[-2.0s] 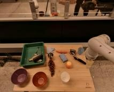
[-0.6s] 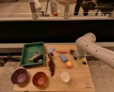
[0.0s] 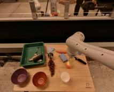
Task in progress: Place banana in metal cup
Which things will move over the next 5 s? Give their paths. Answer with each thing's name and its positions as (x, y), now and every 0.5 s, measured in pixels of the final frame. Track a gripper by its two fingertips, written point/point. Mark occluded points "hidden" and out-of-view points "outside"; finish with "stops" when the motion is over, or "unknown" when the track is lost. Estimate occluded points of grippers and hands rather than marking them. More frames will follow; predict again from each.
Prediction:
robot's right gripper: (71, 63)/(68, 51) (65, 61)/(61, 50) (60, 60)/(56, 49) (56, 58)/(51, 48) (54, 57)/(49, 47) (52, 56)/(47, 46) (50, 56)/(45, 46) (49, 55)/(43, 46) (48, 55)/(42, 46) (47, 55)/(40, 46) (46, 55)/(39, 47)

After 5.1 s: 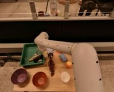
robot's right gripper: (46, 55)/(39, 48) (46, 56)/(39, 48) (46, 56)/(39, 49) (46, 56)/(39, 49) (47, 55)/(39, 49) (47, 54)/(39, 48) (44, 51)/(35, 46) (41, 48)/(30, 46) (40, 49)/(29, 51) (40, 50)/(30, 53) (40, 52)/(29, 55)

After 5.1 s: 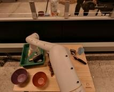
robot's right gripper: (39, 52)/(29, 55) (40, 53)/(29, 56) (40, 53)/(29, 56) (40, 53)/(29, 56) (40, 54)/(30, 57) (40, 54)/(30, 57) (39, 54)/(32, 57) (36, 55)/(35, 56) (36, 55)/(35, 56) (37, 55)/(35, 55) (39, 54)/(31, 56)

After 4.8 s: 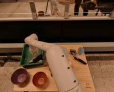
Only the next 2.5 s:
robot's right gripper: (38, 54)/(33, 56) (40, 53)/(30, 57) (40, 54)/(29, 58) (39, 54)/(30, 58) stops

